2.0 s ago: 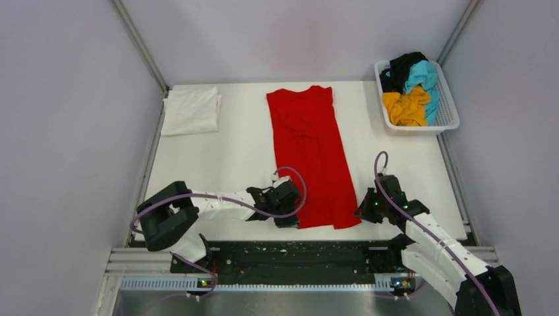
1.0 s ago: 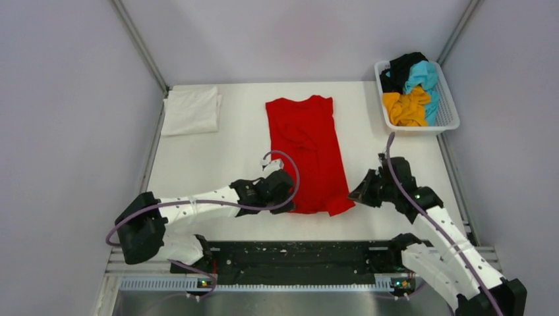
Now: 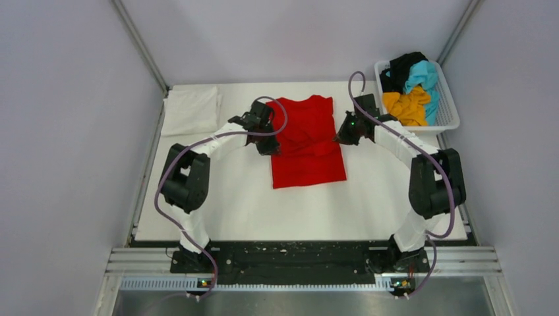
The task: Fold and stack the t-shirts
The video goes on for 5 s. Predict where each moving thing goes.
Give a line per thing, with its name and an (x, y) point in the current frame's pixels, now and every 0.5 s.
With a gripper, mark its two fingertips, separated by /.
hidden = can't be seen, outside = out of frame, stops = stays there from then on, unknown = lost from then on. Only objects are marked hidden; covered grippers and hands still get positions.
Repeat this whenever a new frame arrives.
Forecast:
red t-shirt: (306, 142) (306, 142) (306, 142) (306, 142) (306, 142) (306, 142) (306, 142) (306, 142) (308, 165) (312, 179) (312, 168)
robot's left gripper: (280, 153)/(280, 153) (268, 143)/(288, 134) (257, 175)/(277, 164) (260, 188)/(280, 177) (268, 193)/(281, 186) (276, 187)/(277, 187) (279, 184)/(279, 184) (278, 184)/(278, 184) (274, 209)/(274, 209) (277, 218)/(277, 218) (271, 159)/(271, 159)
robot's right gripper: (334, 140)/(334, 140) (323, 122)/(342, 132) (322, 151)/(341, 159) (306, 122)/(326, 127) (340, 155)/(362, 162) (341, 168)/(362, 176) (341, 170)/(353, 174) (342, 176)/(343, 177) (346, 198)/(346, 198) (351, 215)/(351, 215) (353, 167)/(354, 167)

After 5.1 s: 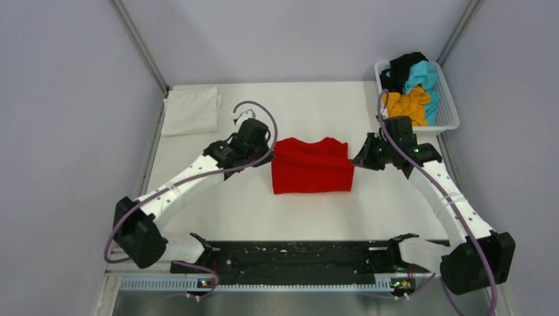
red t-shirt: (312, 166) (312, 159) (312, 159) (313, 159) (314, 160) (316, 160) (318, 160) (313, 156) (259, 134) (213, 108) (204, 95)
robot's left gripper: (271, 155)/(271, 155) (273, 135)/(273, 135) (266, 139)/(286, 130) (287, 145)/(306, 136) (290, 171)/(307, 160) (271, 166)/(291, 157) (274, 166)/(290, 160) (293, 153)/(293, 153) (232, 122)/(232, 122) (193, 94)/(193, 94) (189, 72)/(189, 72)
robot's right gripper: (353, 163)/(353, 163) (348, 138)/(348, 138) (337, 129)/(352, 136) (324, 136)/(338, 146) (322, 166)/(334, 178) (335, 153)/(352, 160) (343, 158)/(364, 164) (349, 159)/(372, 164) (352, 161)/(375, 166) stops

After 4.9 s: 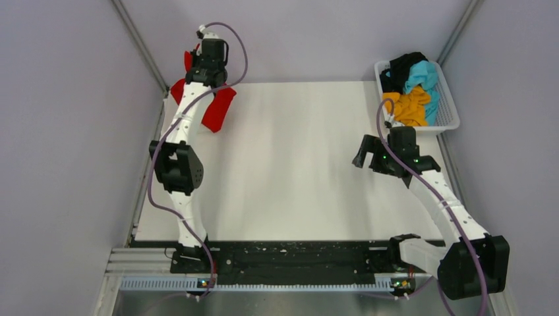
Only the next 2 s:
red t-shirt: (204, 95) (207, 95) (198, 105) stops
robot's left gripper: (189, 76)/(189, 76) (191, 76)/(191, 76) (178, 89)/(178, 89) (160, 96)/(183, 94) (187, 138)/(210, 127)
robot's right gripper: (354, 161)/(378, 167) (356, 161)/(381, 166) (358, 162)/(382, 168) (363, 162)/(388, 168) (365, 158)/(390, 167)

